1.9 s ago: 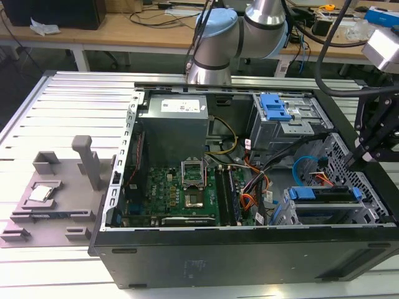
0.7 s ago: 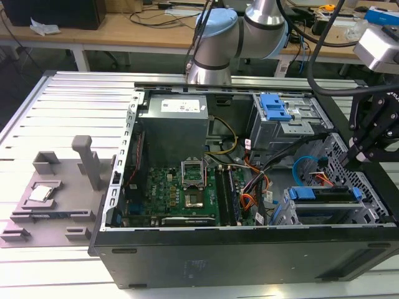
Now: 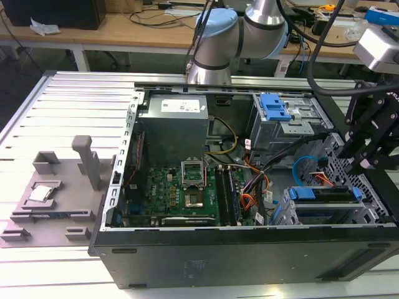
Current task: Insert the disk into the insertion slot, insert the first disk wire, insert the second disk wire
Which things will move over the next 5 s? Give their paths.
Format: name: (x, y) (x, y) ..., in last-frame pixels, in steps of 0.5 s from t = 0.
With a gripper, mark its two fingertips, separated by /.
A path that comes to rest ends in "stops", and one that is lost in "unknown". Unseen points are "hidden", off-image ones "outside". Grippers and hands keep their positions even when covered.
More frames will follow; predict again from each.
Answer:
gripper: (348, 150)/(356, 163) (347, 150)/(357, 163) (347, 151)/(358, 164) (350, 147)/(361, 160) (351, 146)/(362, 159) (348, 146)/(360, 159) (341, 147)/(351, 160) (333, 146)/(344, 159) (328, 142)/(338, 155) (326, 143)/(338, 155) (319, 141)/(330, 153)

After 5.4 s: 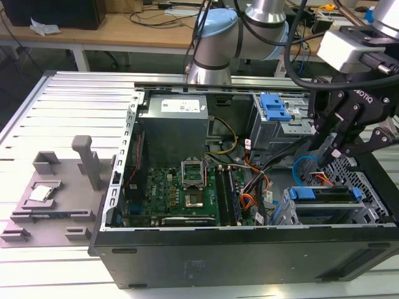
blue SATA data cable: (303, 169) (303, 169) (303, 169) (302, 168) (302, 170) (303, 174) (303, 180) stops
gripper: (319, 144)/(330, 156) (318, 148)/(330, 159) (318, 149)/(329, 159) (322, 153)/(325, 155) (324, 156)/(327, 158) (329, 168)/(333, 171) (329, 178)/(332, 181) (328, 183)/(331, 186) stops

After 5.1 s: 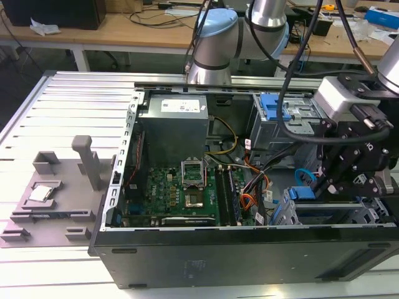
gripper: (326, 182)/(329, 185) (326, 181)/(328, 184) (326, 181)/(327, 184) (326, 180)/(327, 184) (325, 179)/(326, 183) (326, 176)/(328, 180) (328, 176)/(329, 180) stops

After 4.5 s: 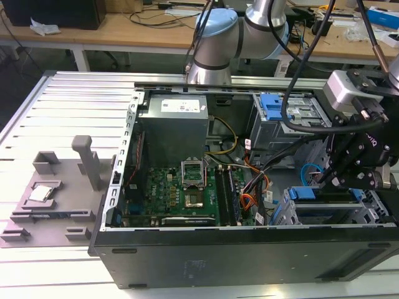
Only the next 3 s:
gripper: (331, 175)/(332, 178) (330, 175)/(332, 179) (330, 177)/(332, 180) (330, 178)/(331, 181) (330, 178)/(331, 181) (329, 176)/(333, 183) (339, 162)/(343, 169)

